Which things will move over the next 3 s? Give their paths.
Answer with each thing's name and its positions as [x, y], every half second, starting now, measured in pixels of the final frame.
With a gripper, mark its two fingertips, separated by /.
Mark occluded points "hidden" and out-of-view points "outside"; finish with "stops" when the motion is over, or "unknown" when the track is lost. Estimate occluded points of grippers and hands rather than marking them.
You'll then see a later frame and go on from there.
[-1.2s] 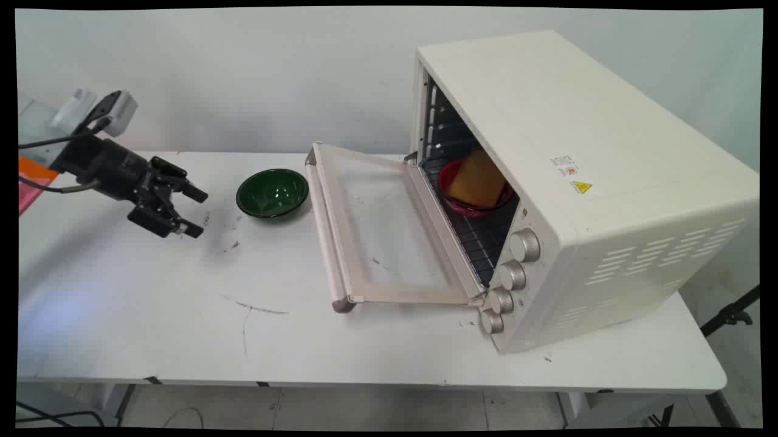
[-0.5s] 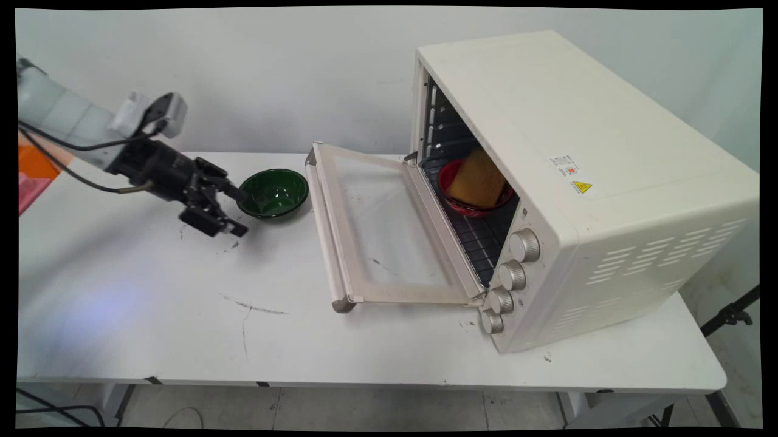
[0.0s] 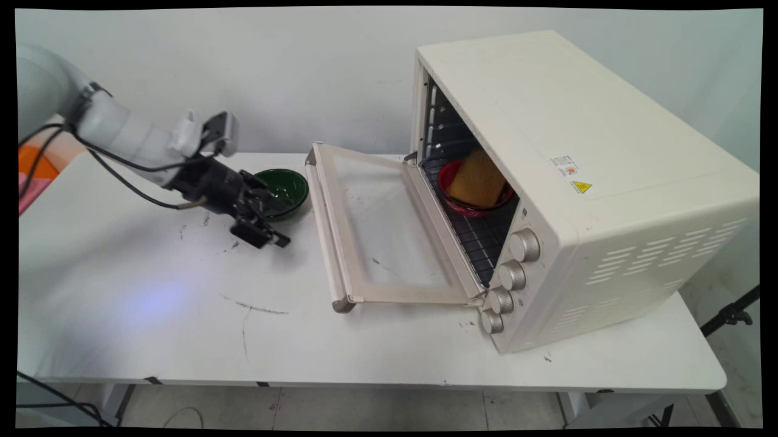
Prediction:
oven door with glass window: [384, 225] [384, 225] [385, 224] [389, 217] [398, 208] [410, 198] [451, 178]
black robot gripper: [283, 208]/[288, 243] [302, 217]/[308, 244] [322, 227]/[326, 245] [337, 223]/[340, 236] [358, 210]/[361, 220] [381, 195]/[383, 202] [400, 166]/[399, 174]

